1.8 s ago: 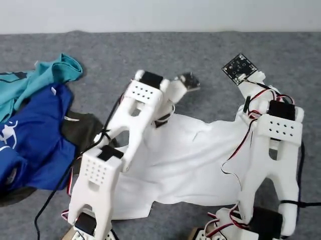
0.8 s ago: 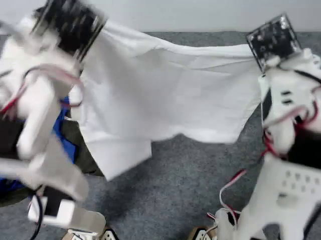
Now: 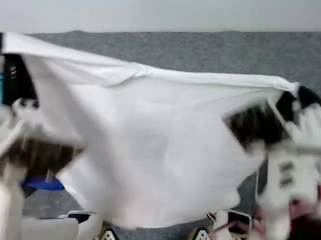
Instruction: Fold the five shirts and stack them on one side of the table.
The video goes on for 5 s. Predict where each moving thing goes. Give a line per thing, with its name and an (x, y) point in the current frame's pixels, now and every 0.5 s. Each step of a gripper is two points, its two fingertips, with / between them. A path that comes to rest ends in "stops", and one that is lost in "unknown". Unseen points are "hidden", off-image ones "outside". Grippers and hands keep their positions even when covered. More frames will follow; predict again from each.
white printed T-shirt: (148, 137) (153, 130) (158, 123) (157, 127) (157, 131) (158, 138) (158, 145) (159, 149) stops
left gripper: (3, 44)/(7, 50) (47, 50)/(51, 54) (91, 56)/(95, 58) (93, 71)/(96, 72) (94, 89)/(98, 90) (96, 120)/(99, 122) (98, 150)/(100, 153) (100, 172)/(103, 177) (100, 174)/(105, 184) (83, 150)/(93, 157) (90, 140)/(100, 145)
right gripper: (293, 91)/(299, 89) (266, 81)/(271, 79) (239, 71)/(243, 70) (235, 81)/(238, 80) (232, 93)/(235, 91) (233, 113)/(236, 111) (235, 132)/(238, 130) (236, 146)/(240, 142) (235, 147)/(244, 139) (235, 132)/(245, 127) (226, 125)/(236, 120)

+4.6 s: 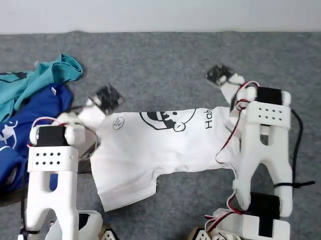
left gripper: (80, 145)/(91, 151) (93, 138)/(102, 143) (103, 134)/(112, 137) (104, 132)/(113, 135) (83, 126)/(92, 129) (36, 139)/(46, 139) (2, 167)/(11, 164) (2, 168)/(9, 166) stops
right gripper: (235, 130)/(245, 124) (224, 124)/(234, 120) (216, 121)/(225, 117) (218, 121)/(227, 118) (217, 120)/(226, 117) (197, 135)/(206, 131) (164, 156)/(169, 149) (145, 172)/(149, 164) (126, 189)/(129, 179) (121, 178)/(122, 174) (119, 169)/(120, 167)

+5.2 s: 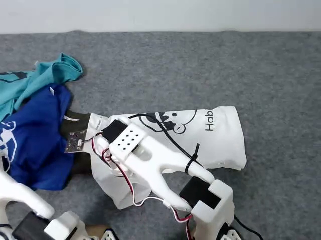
right gripper: (119, 169)/(120, 166) (117, 170)/(120, 161) (126, 157)/(131, 148) (137, 142)/(143, 133) (128, 148)/(133, 139) (135, 140)/(141, 132) (118, 144)/(124, 135) (114, 157)/(119, 148) (116, 172)/(120, 163) (117, 187)/(120, 177) (124, 208)/(125, 198)

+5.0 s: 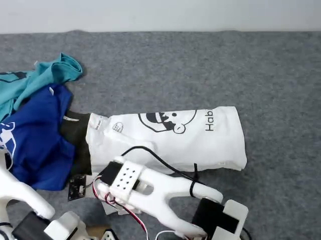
white printed T-shirt: (159, 150) (159, 150) (159, 155) (161, 149) (164, 148) stops
right gripper: (124, 208)/(125, 198) (124, 209)/(126, 200) (123, 200)/(124, 197) (120, 170)/(122, 167) (130, 149)/(132, 147) (137, 140)/(140, 138) (140, 149)/(145, 145) (147, 154)/(154, 149) (170, 146)/(179, 142) (194, 138)/(203, 135) (209, 134)/(218, 132)

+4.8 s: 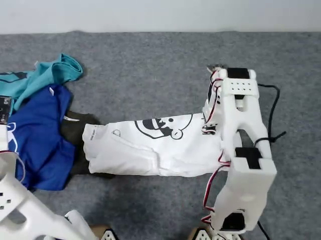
white printed T-shirt: (165, 146) (165, 146) (165, 146) (170, 146) (194, 144) (195, 144) (178, 144) (163, 144) stops
left gripper: (5, 167)/(15, 166) (5, 167)/(15, 166) (5, 167)/(15, 166) (5, 167)/(15, 166) (5, 167)/(15, 166) (5, 167)/(15, 166) (5, 167)/(15, 166) (6, 167)/(16, 165) (9, 166)/(18, 164) (10, 165)/(20, 163) (11, 164)/(21, 162)
right gripper: (208, 133)/(218, 131) (212, 135)/(219, 133) (216, 137)/(221, 136) (226, 138)/(229, 138) (255, 137)/(258, 138) (243, 131)/(246, 132) (195, 125)/(198, 124) (151, 126)/(153, 124) (134, 130)/(136, 128) (126, 131)/(129, 128) (126, 133)/(131, 129)

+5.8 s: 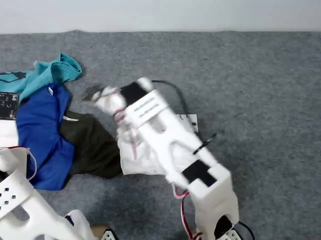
right gripper: (127, 137)/(134, 130) (135, 149)/(141, 143) (129, 161)/(135, 154) (164, 141)/(172, 137) (140, 154)/(147, 149) (162, 144)/(169, 140) (153, 153)/(160, 148) (132, 169)/(138, 162) (131, 168)/(138, 161) (136, 163)/(142, 156) (140, 158)/(147, 151)

